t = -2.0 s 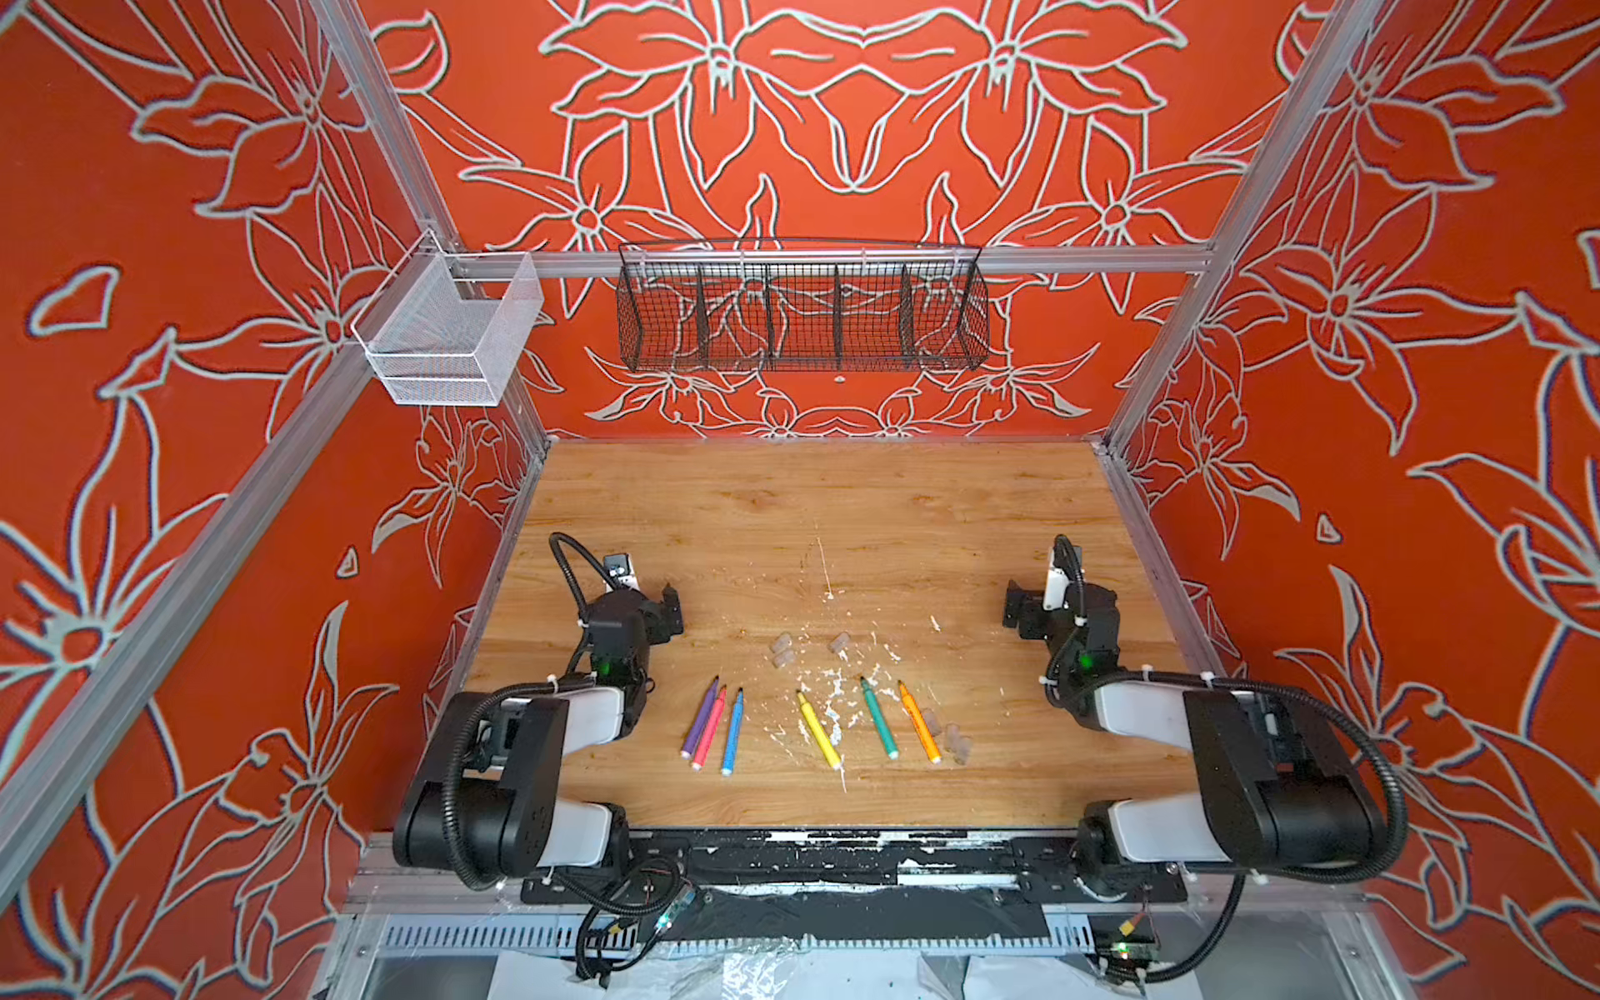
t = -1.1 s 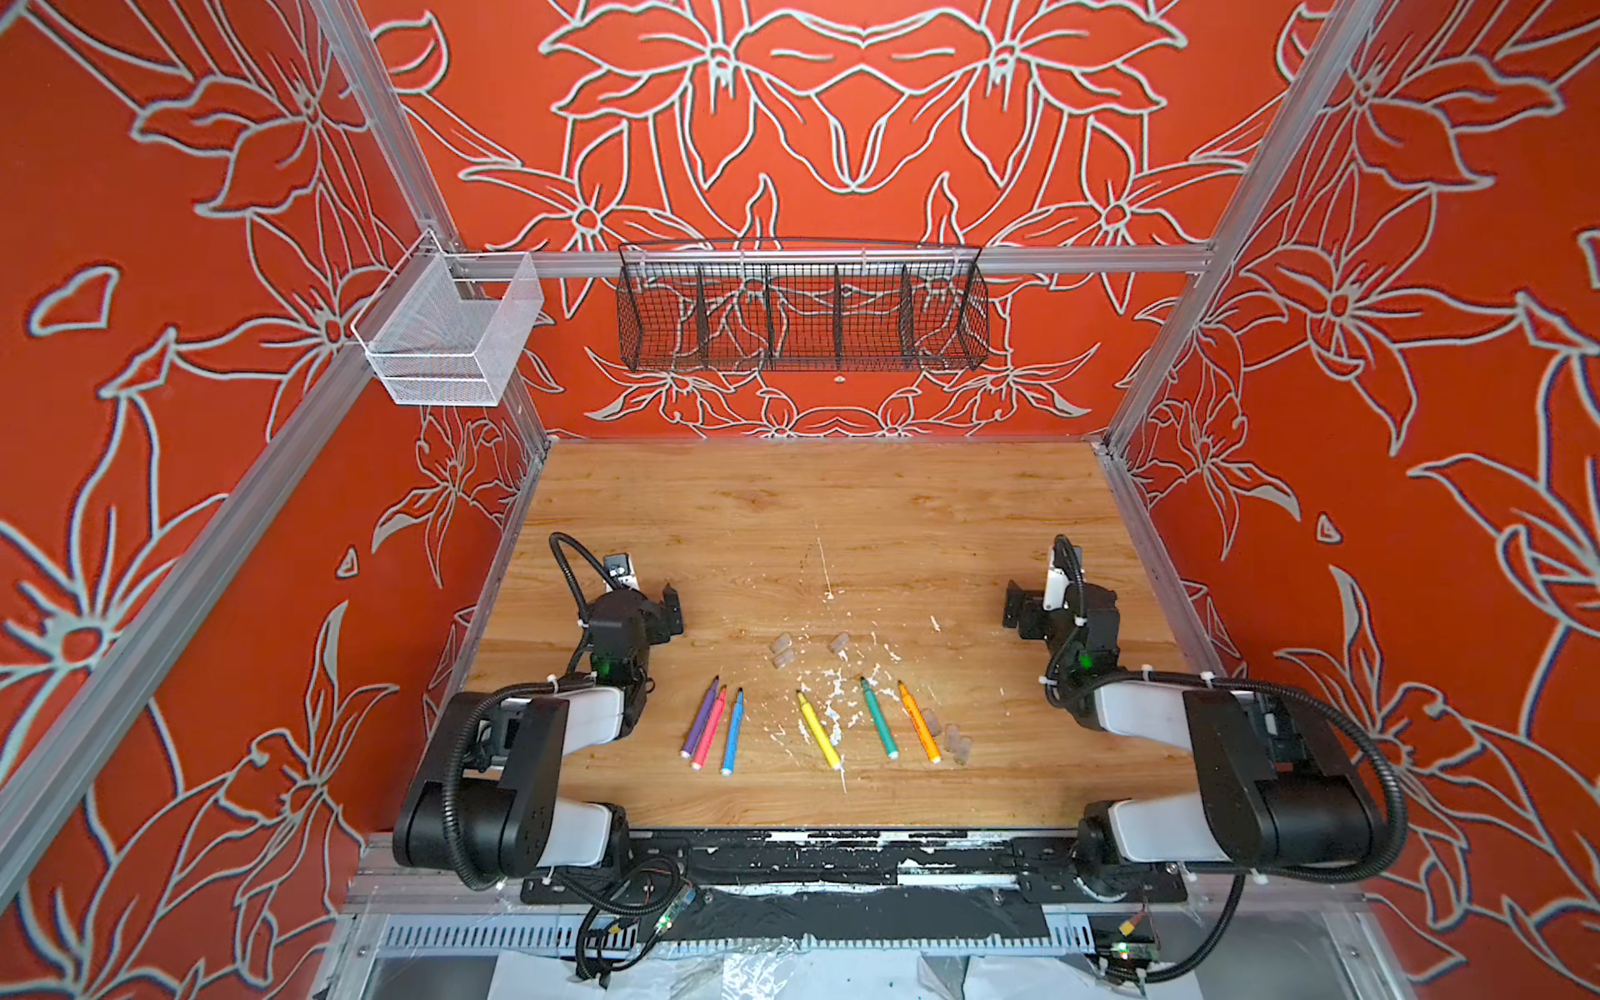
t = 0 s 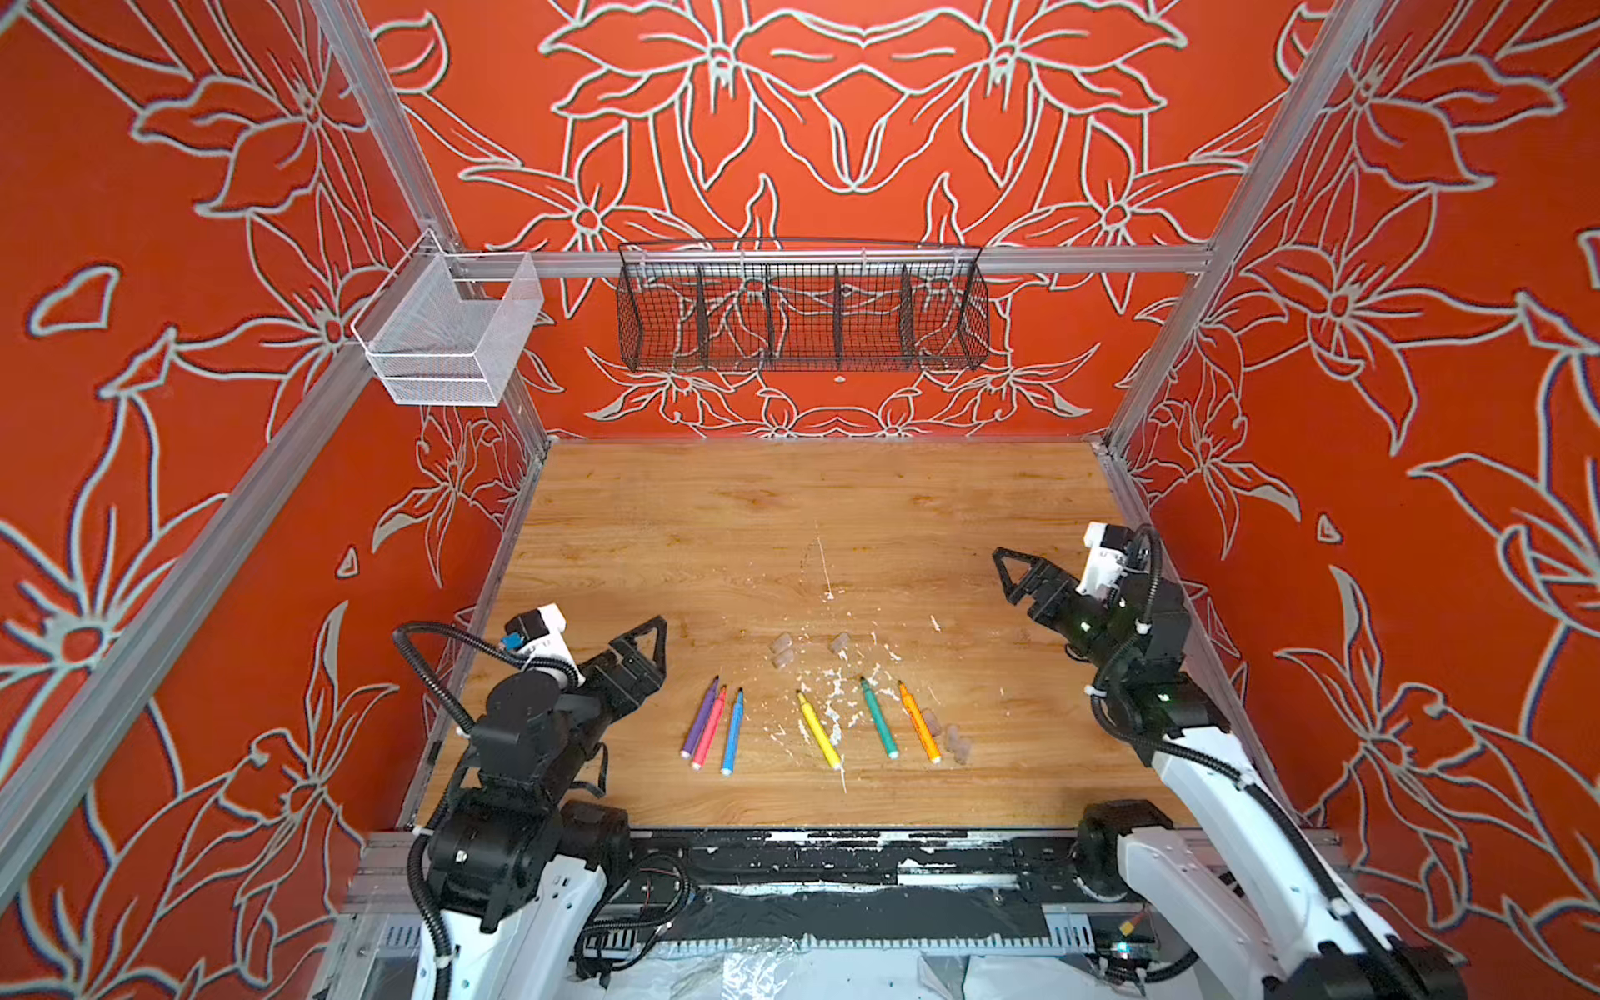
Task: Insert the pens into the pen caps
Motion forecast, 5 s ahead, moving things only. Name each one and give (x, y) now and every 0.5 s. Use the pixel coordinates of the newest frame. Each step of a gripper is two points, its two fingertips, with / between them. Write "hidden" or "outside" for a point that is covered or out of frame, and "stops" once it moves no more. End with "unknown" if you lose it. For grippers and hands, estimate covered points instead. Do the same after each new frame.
blue pen: (732, 730) (732, 730) (732, 730) (732, 730) hidden hidden hidden hidden (780, 665) (795, 648) (793, 661)
left gripper: (628, 637)/(663, 620) (635, 647)/(676, 639) (669, 673)/(708, 673) (705, 712)/(743, 713) (714, 730)/(754, 732) (721, 738)/(751, 740) (727, 740)/(746, 742) (743, 720)/(760, 722) (770, 683)/(788, 683) (784, 661)/(802, 662) (780, 676)/(800, 678)
right gripper: (995, 552)/(1035, 565) (1001, 571)/(1039, 580) (1006, 591)/(1040, 595) (1004, 596)/(1036, 598) (998, 600)/(1031, 602) (995, 600)/(1027, 603) (993, 602)/(1025, 605) (961, 614)/(995, 617) (861, 629)/(898, 629) (787, 625)/(821, 618) (783, 643)/(813, 637)

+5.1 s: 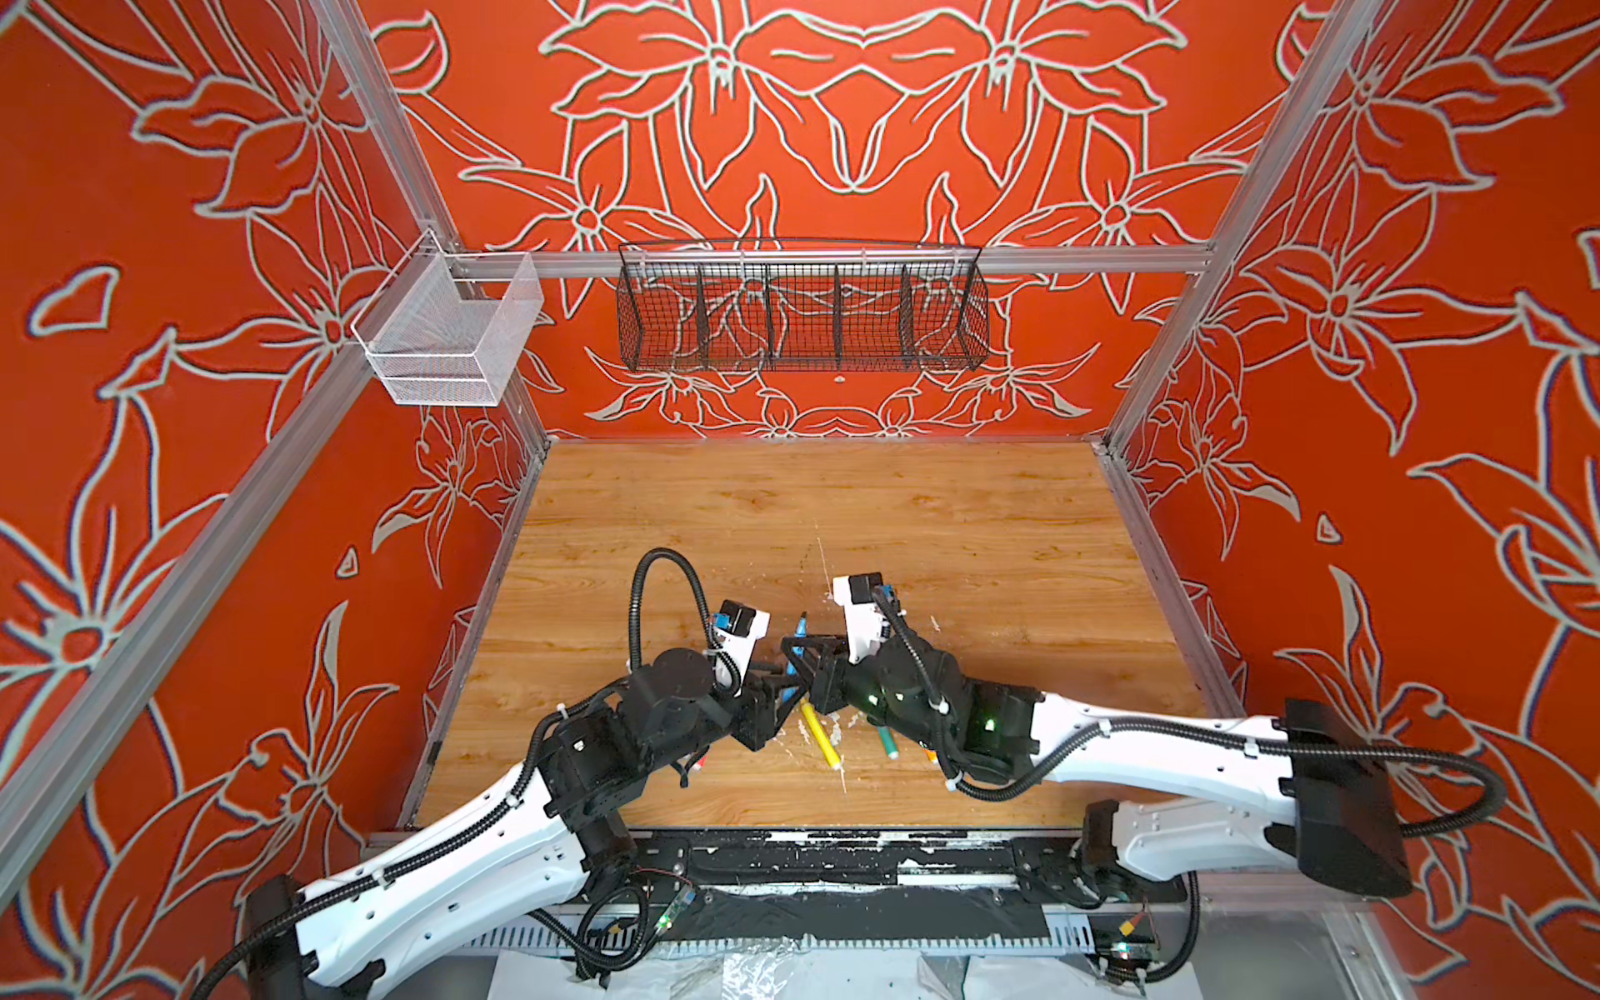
blue pen: (792, 662) (792, 675) (742, 622) (700, 586) (702, 603) (711, 589) (727, 578) (737, 580) stops
left gripper: (780, 677)/(800, 680) (780, 688)/(800, 690) (735, 630)/(756, 630) (696, 591)/(717, 588) (695, 608)/(715, 606) (703, 595)/(726, 592) (720, 585)/(742, 583) (730, 587)/(750, 585) stops
right gripper: (783, 645)/(812, 640) (783, 655)/(810, 652) (823, 656)/(859, 651) (862, 645)/(901, 638) (856, 632)/(889, 626) (821, 647)/(854, 640) (816, 648)/(848, 640) stops

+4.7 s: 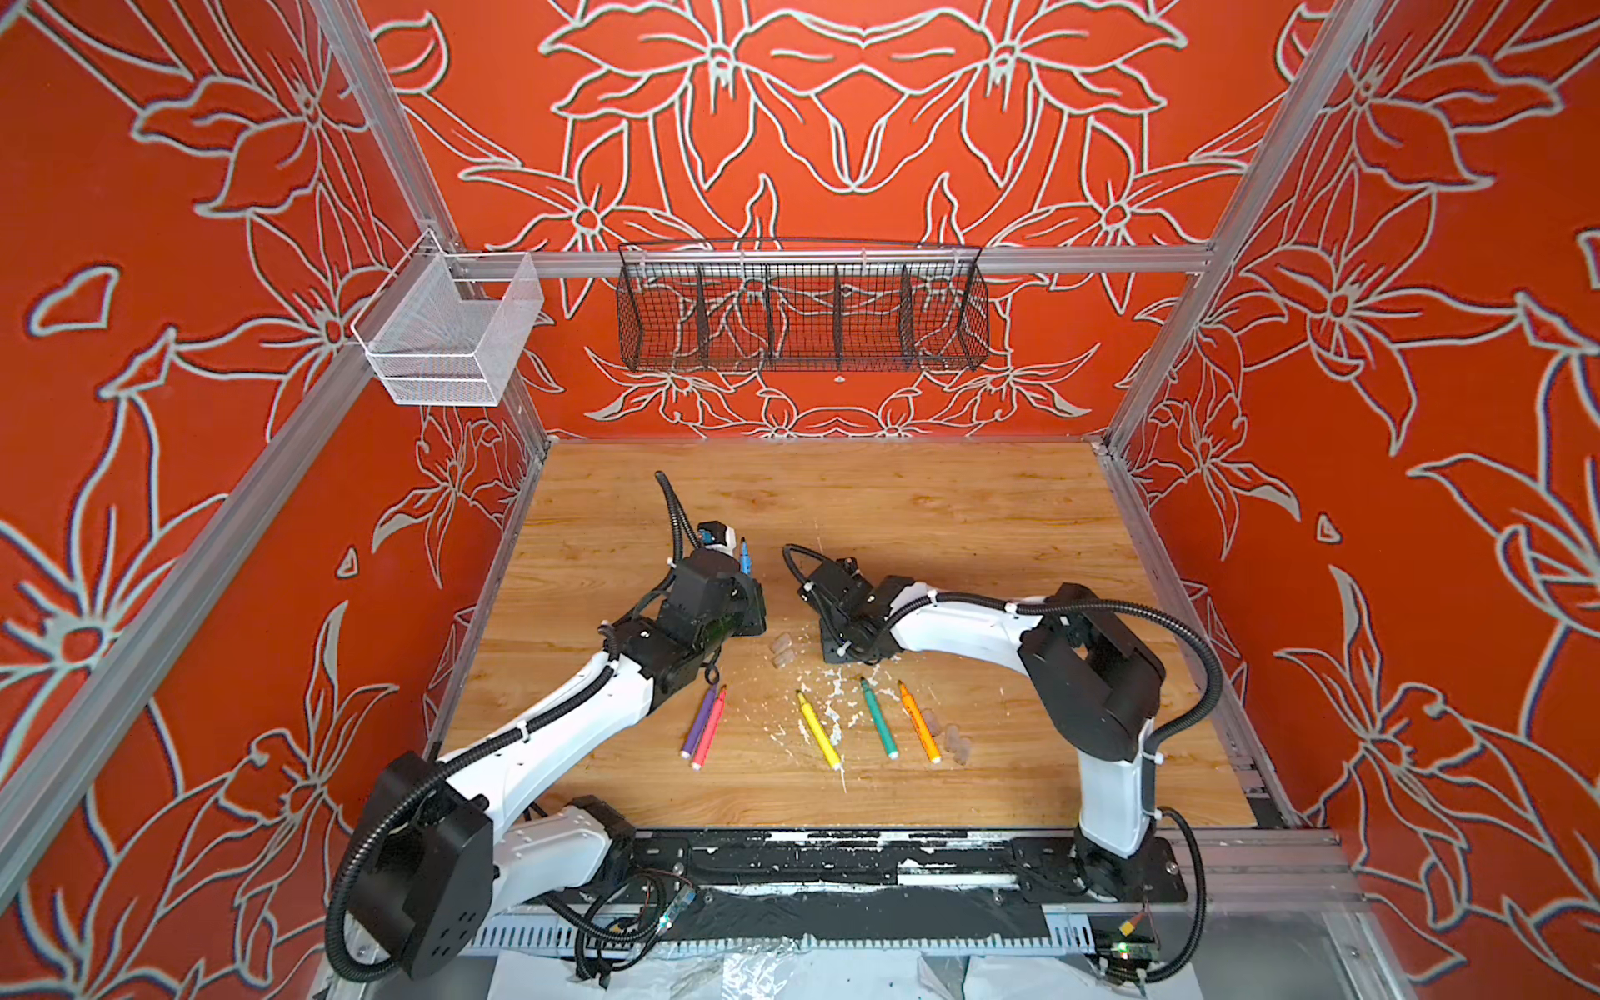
blue pen: (745, 580) (745, 590) (747, 591) (766, 590) (789, 596) (811, 604) (834, 612) (835, 616) stops
clear pen cap: hidden hidden hidden hidden hidden hidden (852, 535) (843, 546) (841, 550) (837, 559) (833, 570)
left gripper: (735, 587)/(755, 585) (739, 597)/(759, 595) (742, 598)/(762, 596) (761, 597)/(781, 595) (786, 603)/(805, 604) (811, 610)/(828, 615) (836, 617)/(851, 627) stops
right gripper: (832, 652)/(845, 647) (827, 649)/(839, 644) (823, 644)/(836, 639) (841, 650)/(853, 645) (848, 620)/(859, 615) (848, 575)/(858, 570) (848, 530)/(858, 525) (839, 539)/(848, 531) (839, 543)/(846, 535) (835, 552)/(842, 546) (829, 563)/(838, 558)

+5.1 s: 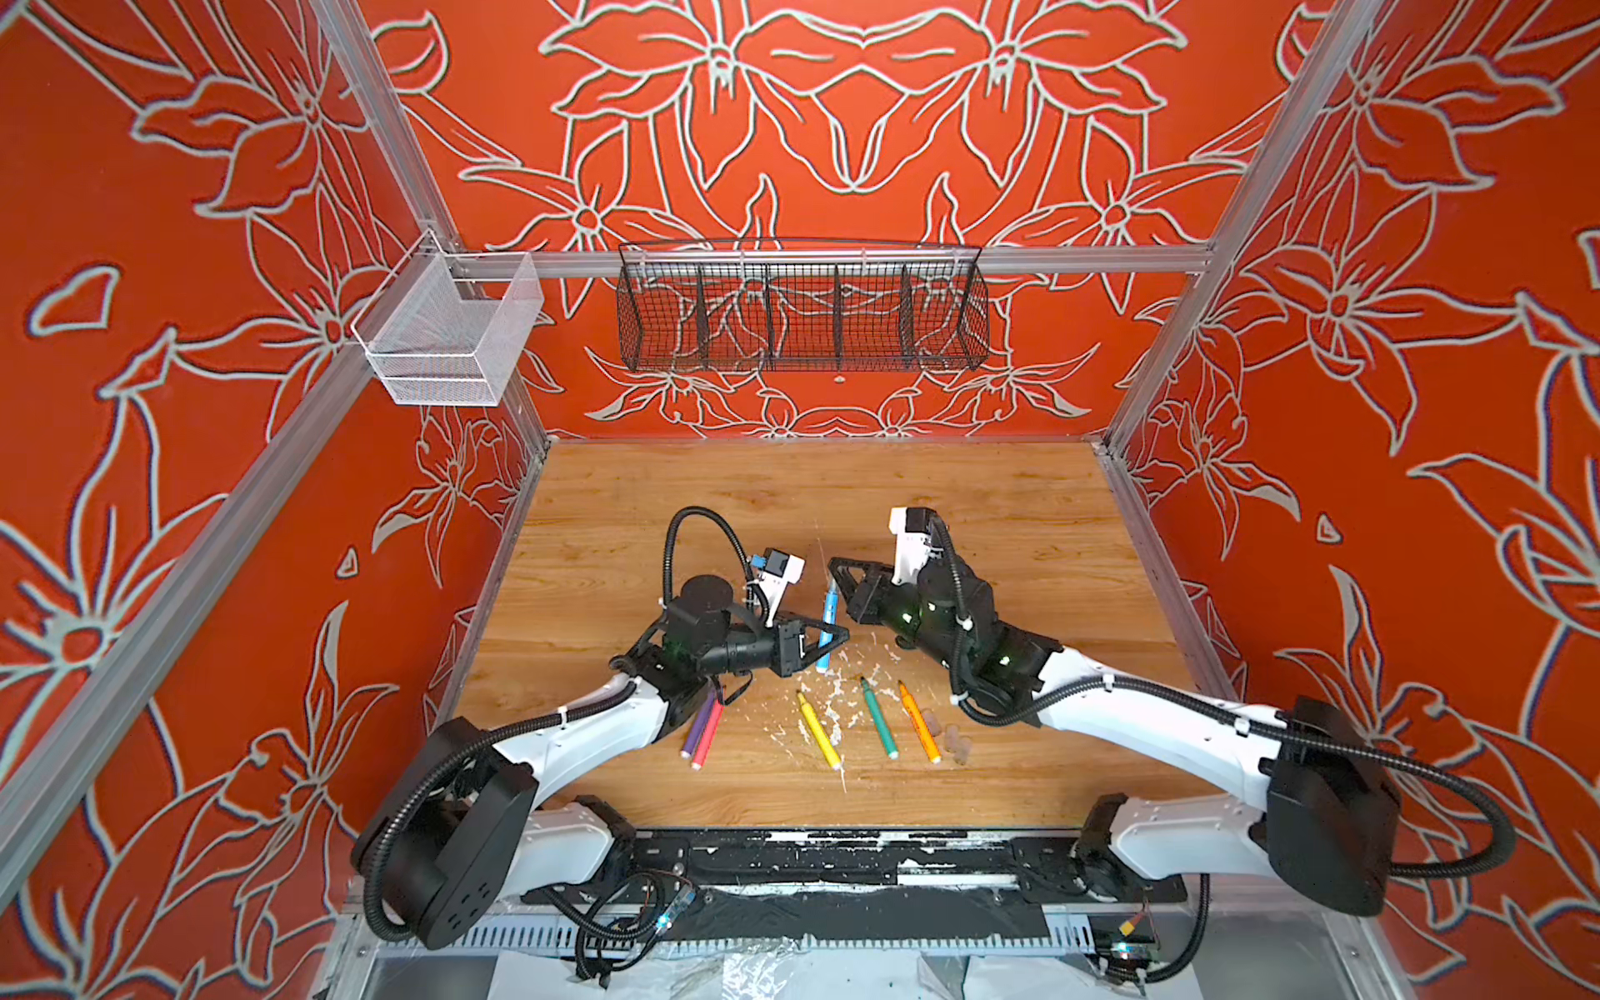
blue pen: (828, 625) (825, 631) (825, 628) (825, 627) (826, 629) (834, 619) (843, 592) hidden hidden hidden hidden
left gripper: (832, 627)/(848, 635) (830, 634)/(845, 641) (830, 630)/(845, 638) (830, 629)/(845, 637) (831, 632)/(846, 639) (839, 621)/(854, 629) (842, 596)/(860, 603) (802, 603)/(819, 608) (762, 610)/(779, 612) (741, 617)/(758, 617) (749, 621)/(767, 621)
right gripper: (828, 565)/(837, 560) (827, 570)/(837, 565) (825, 563)/(834, 558) (821, 556)/(831, 551) (816, 559)/(826, 554) (827, 548)/(837, 543) (841, 523)/(857, 516) (871, 545)/(892, 543) (900, 568)/(927, 570) (917, 587)/(947, 591) (912, 592)/(943, 595)

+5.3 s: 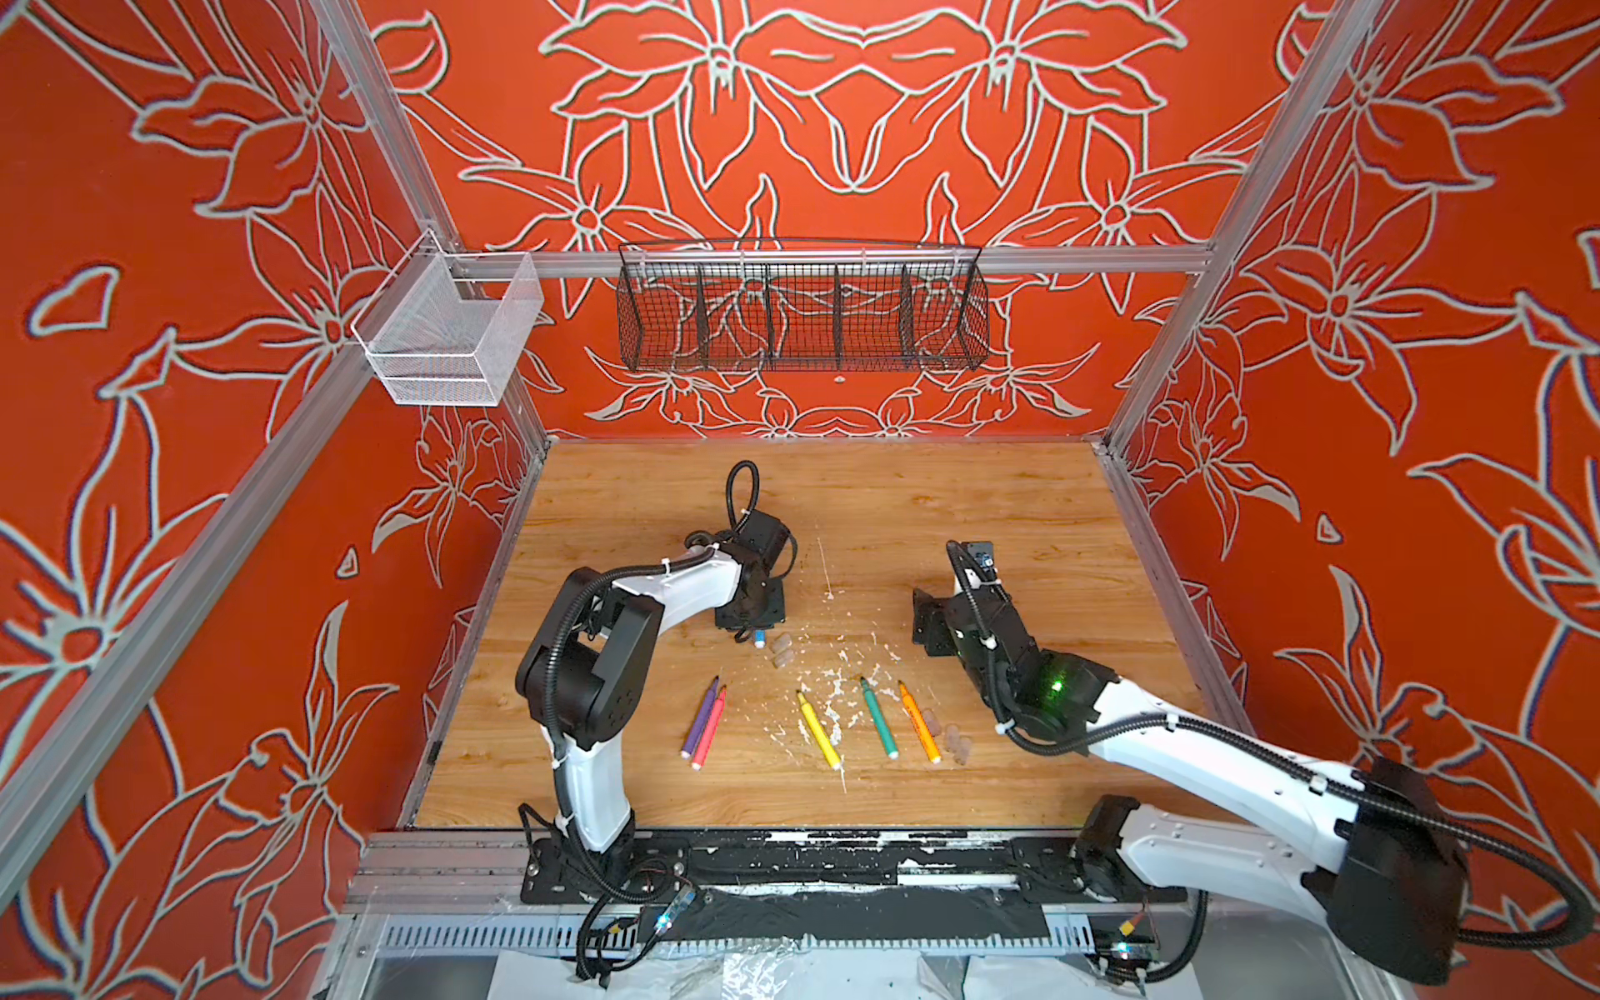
pink pen: (710, 727) (710, 727) (710, 727) hidden hidden hidden hidden hidden (845, 627) (863, 636) (874, 642)
left gripper: (750, 623)/(770, 623) (740, 629)/(773, 629) (730, 640)/(765, 640) (712, 698)/(748, 699) (695, 727)/(730, 730) (700, 735)/(720, 737) (734, 691)/(753, 693) (768, 646)/(786, 649) (818, 628)/(834, 632) (856, 634)/(868, 640) (870, 636)/(881, 645)
right gripper: (912, 592)/(943, 595) (912, 590)/(943, 592) (912, 590)/(943, 592) (913, 591)/(943, 594) (910, 592)/(940, 595) (910, 595)/(940, 597) (911, 592)/(941, 594) (912, 588)/(942, 591) (896, 595)/(929, 596) (880, 605)/(911, 603) (869, 611)/(898, 607)

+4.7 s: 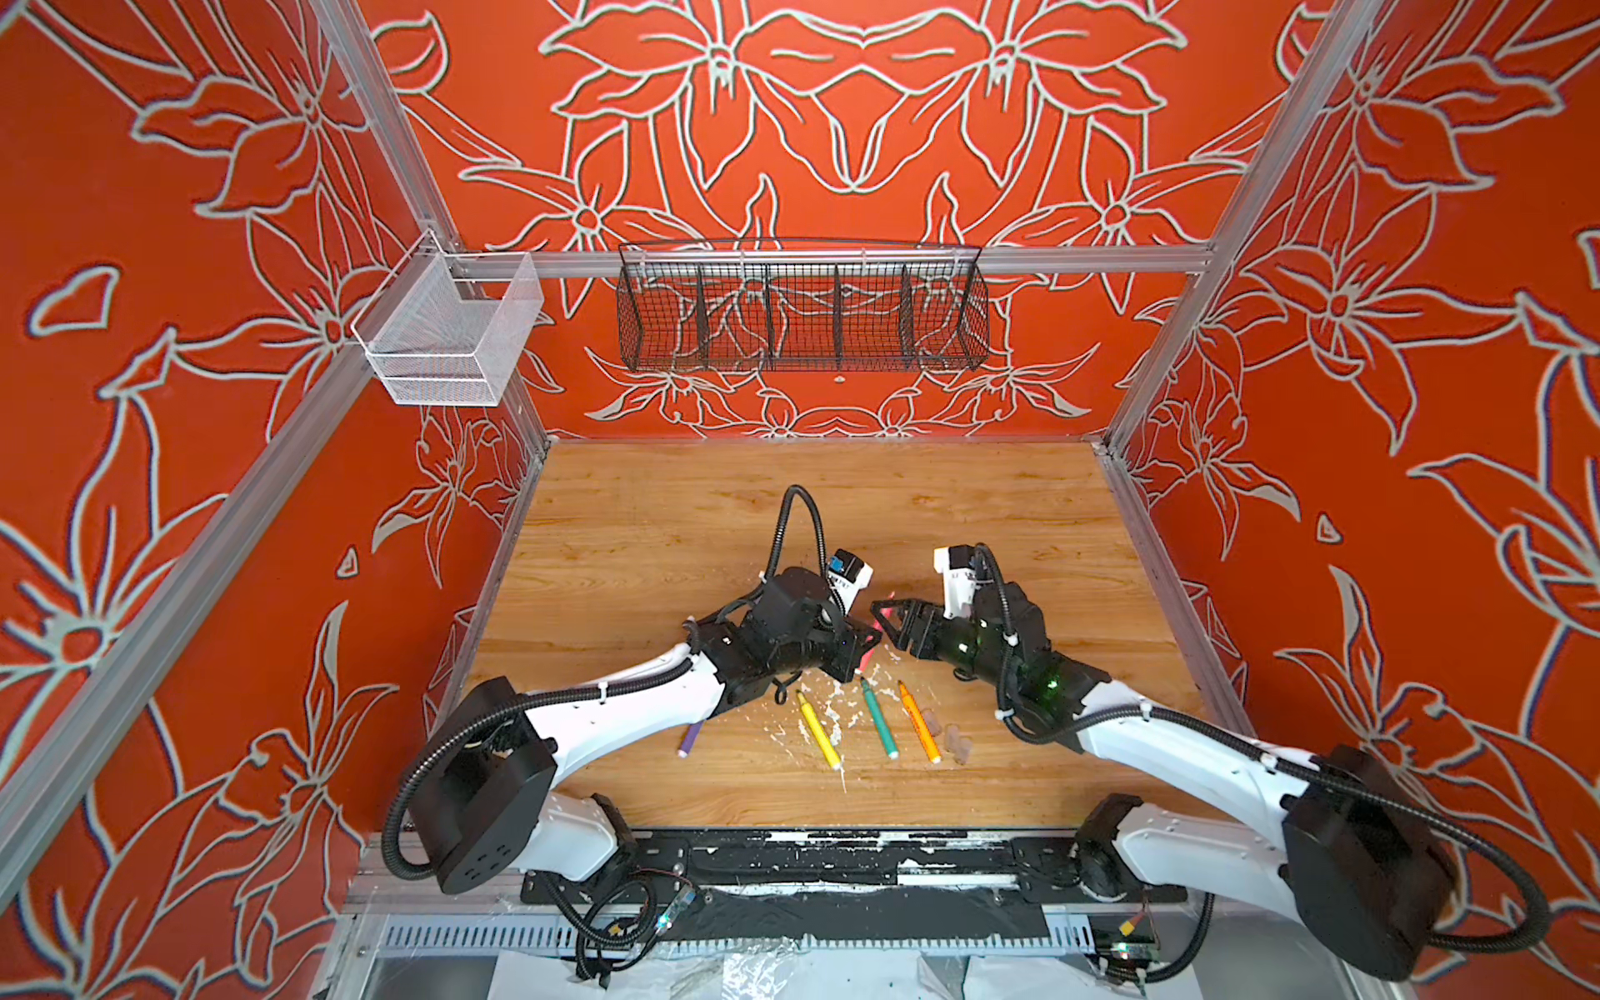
pink pen: (875, 642) (873, 642) (867, 639) (838, 628) (737, 603) (722, 606) (710, 607) (702, 607) stops
left gripper: (870, 635)/(880, 642) (870, 637)/(882, 646) (866, 636)/(879, 646) (837, 627)/(852, 634) (732, 605)/(754, 603) (717, 607)/(739, 604) (705, 607)/(727, 605) (697, 606)/(720, 604) stops
right gripper: (872, 607)/(903, 605) (867, 613)/(896, 608) (861, 617)/(889, 612) (862, 614)/(890, 609) (850, 611)/(880, 606) (811, 629)/(841, 623) (782, 643)/(812, 635) (772, 653)/(801, 644) (779, 662)/(798, 654) stops

